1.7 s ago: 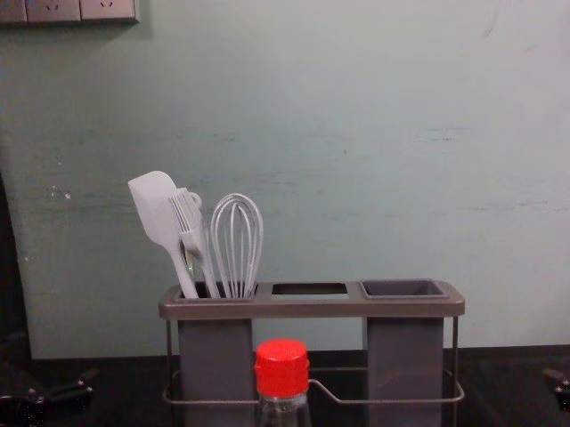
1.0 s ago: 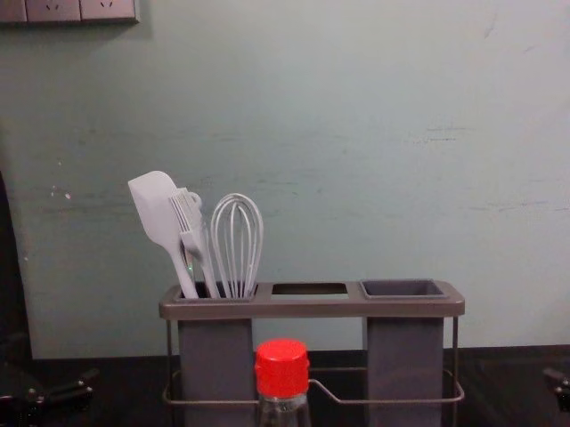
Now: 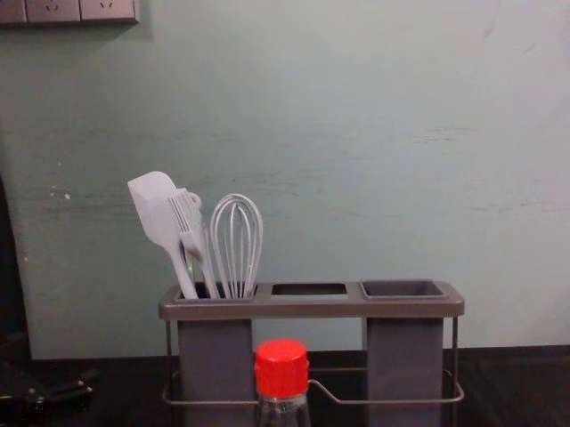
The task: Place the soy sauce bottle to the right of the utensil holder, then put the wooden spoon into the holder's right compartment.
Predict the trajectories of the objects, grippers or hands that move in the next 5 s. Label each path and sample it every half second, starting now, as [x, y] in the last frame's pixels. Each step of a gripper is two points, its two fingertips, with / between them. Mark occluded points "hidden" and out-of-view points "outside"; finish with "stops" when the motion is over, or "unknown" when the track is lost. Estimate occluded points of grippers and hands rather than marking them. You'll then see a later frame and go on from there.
soy sauce bottle with red cap: [282, 386] [282, 386] [282, 386] [282, 386] [282, 386] [282, 386] [282, 386] [282, 386] [282, 386] [285, 385] [303, 363]
robot's right gripper: outside outside outside outside [488, 367]/[515, 297] [380, 415]/[414, 347] [296, 406]/[341, 346] [255, 396]/[306, 340] [252, 391]/[300, 339] [265, 377]/[290, 350] [276, 341]/[295, 320]

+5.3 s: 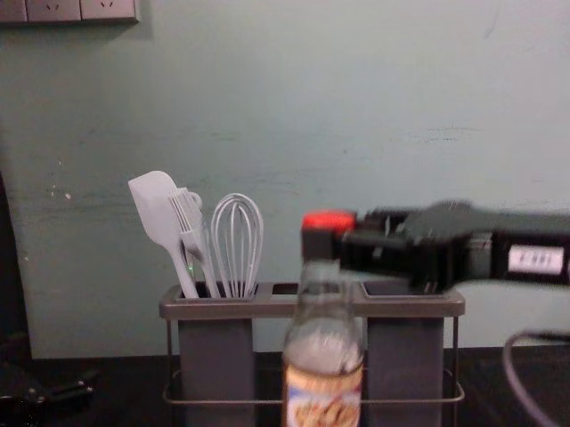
soy sauce bottle with red cap: [324, 334] [386, 225] [455, 191] [514, 213] [545, 251] [535, 312] [526, 347] [529, 355] [530, 359] [526, 358] [518, 359]
robot's right gripper: [308, 246]/[327, 231] [378, 99]/[395, 92] [460, 63]/[476, 58] [553, 64]/[567, 58] [561, 141]/outside [539, 220]/[553, 209] [521, 269]/[535, 257] [522, 287]/[537, 275] [524, 294]/[539, 282] [520, 295]/[536, 284] [512, 294]/[527, 282]

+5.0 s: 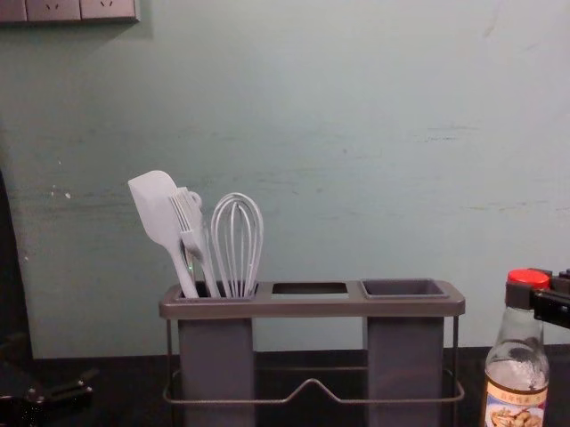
robot's right gripper: [512, 294]/[527, 282] [512, 302]/[527, 290] [511, 303]/[528, 290] [501, 310]/[537, 283] [505, 291]/[547, 260] [516, 199]/[557, 166] [395, 345]/[436, 285] outside outside outside outside

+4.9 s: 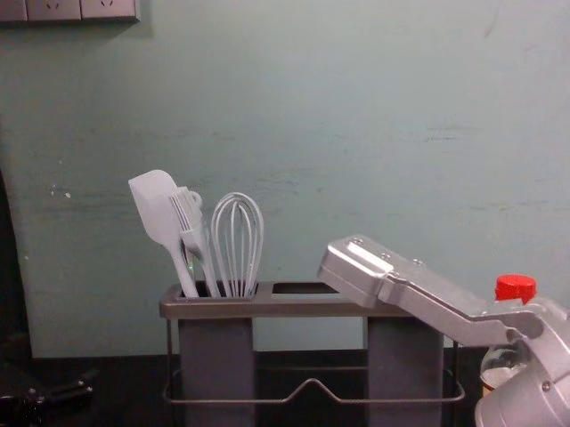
wooden spoon: hidden hidden hidden hidden [353, 385] [389, 338] [420, 234] [407, 153] [382, 138] [371, 159] [368, 185]
robot's right gripper: outside outside outside outside outside [320, 321]/[370, 288] [337, 166]/[388, 145] [345, 72]/[398, 55] [321, 71]/[371, 55] [310, 103]/[358, 86] [311, 124]/[359, 106]

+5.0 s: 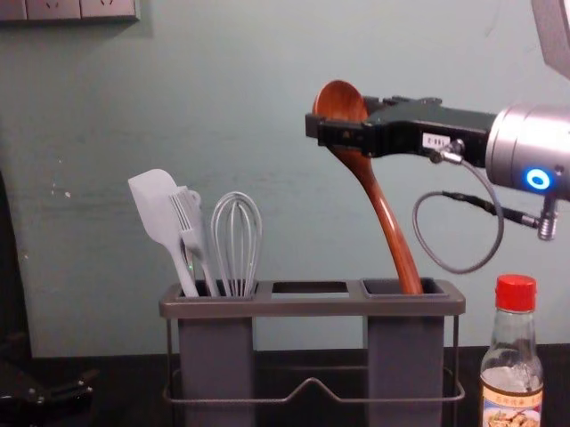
wooden spoon: [368, 185] [376, 218] [384, 250] [385, 273] [388, 278] [385, 283] [379, 289] stops
robot's right gripper: [311, 124]/[359, 106] [322, 170]/[368, 151] [338, 206]/[383, 184] [343, 222]/[389, 199] [350, 228]/[397, 205] [349, 231]/[401, 205] [346, 232]/[402, 204] [364, 188]/[423, 161] [426, 161]/[487, 139] outside outside

